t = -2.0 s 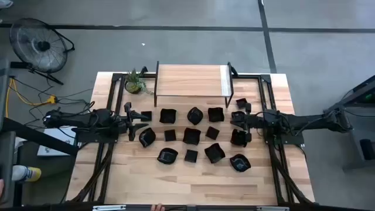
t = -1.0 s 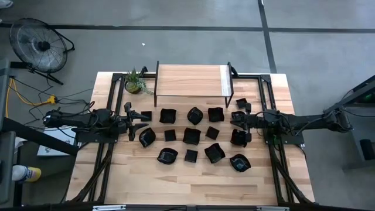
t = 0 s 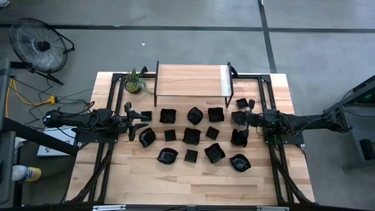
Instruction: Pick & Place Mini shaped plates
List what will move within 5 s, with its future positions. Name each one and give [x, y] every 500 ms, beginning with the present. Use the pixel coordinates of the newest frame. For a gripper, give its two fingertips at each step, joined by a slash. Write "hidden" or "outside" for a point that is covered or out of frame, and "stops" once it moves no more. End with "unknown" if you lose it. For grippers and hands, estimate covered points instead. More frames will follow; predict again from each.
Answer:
robot's right gripper: [230, 117]/[230, 117] [230, 122]/[230, 122] [232, 111]/[232, 111] [253, 92]/[253, 92] [265, 80]/[265, 80] [270, 76]/[270, 76] [263, 80]/[264, 80] [254, 91]/[254, 91] [249, 101]/[250, 101] [245, 102]/[250, 101] [244, 103]/[249, 102]

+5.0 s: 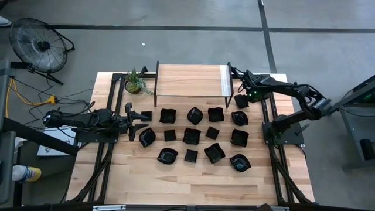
small black square plate: [242, 103] [242, 103] [242, 103] [242, 103] [242, 103] [242, 103] [242, 103] [244, 103] [245, 96] [242, 85] [237, 72]
robot's right gripper: [244, 103]/[249, 102] [245, 103]/[249, 102] [245, 104]/[249, 103] [244, 104]/[249, 103] [245, 104]/[249, 103] [246, 104]/[246, 104] [247, 104]/[247, 104] [248, 101]/[248, 101] [250, 98]/[250, 98] [250, 80]/[250, 80] [239, 72]/[239, 72]

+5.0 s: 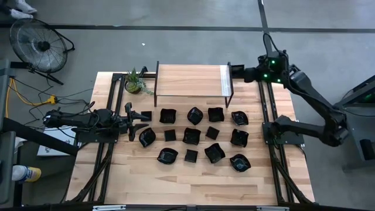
small black square plate: [237, 72] [228, 74] [219, 77] [216, 80] stops
robot's right gripper: [241, 72]/[241, 72] [225, 75]/[225, 75] [220, 79]/[220, 79] [221, 80]/[221, 80] [222, 80]/[222, 80] [222, 80]/[222, 80] [220, 80]/[223, 80] [222, 76]/[225, 75] [225, 83]/[227, 80] [220, 105]/[220, 101] [222, 120]/[224, 118]

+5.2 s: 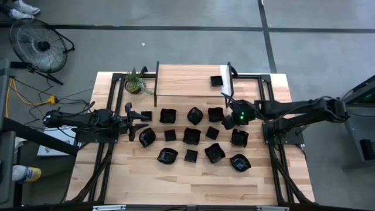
robot's right gripper: [221, 124]/[223, 123] [217, 127]/[217, 124] [214, 133]/[213, 129] [219, 134]/[216, 130] [220, 137]/[216, 133] [219, 136]/[216, 133] [218, 137]/[215, 135] [217, 136]/[214, 134] [218, 133]/[216, 132] stops

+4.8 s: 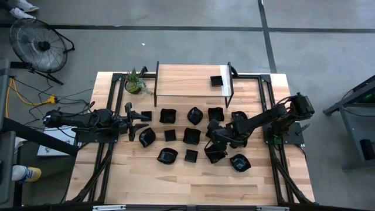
small black square plate: [212, 133] [211, 132] [209, 126] [208, 112] [207, 93] [212, 78] [216, 74] hidden hidden hidden hidden
robot's right gripper: [217, 134]/[217, 134] [217, 134]/[217, 134] [213, 129]/[213, 129] [210, 115]/[210, 115] [210, 96]/[210, 96] [215, 82]/[215, 82] [219, 78]/[220, 77] [218, 78]/[218, 78] [218, 82]/[218, 82] stops

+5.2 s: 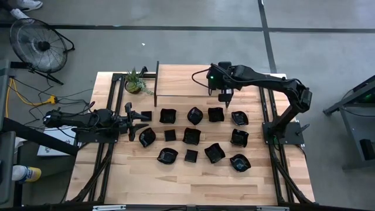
robot's right gripper: [220, 83]/[220, 82] [220, 82]/[220, 82] [220, 82]/[220, 82] [219, 83]/[219, 83] [220, 83]/[220, 82] [220, 84]/[220, 81] [220, 83]/[220, 80] [221, 88]/[221, 84] [233, 101]/[234, 98] [240, 117]/[241, 115] [246, 122]/[248, 120]

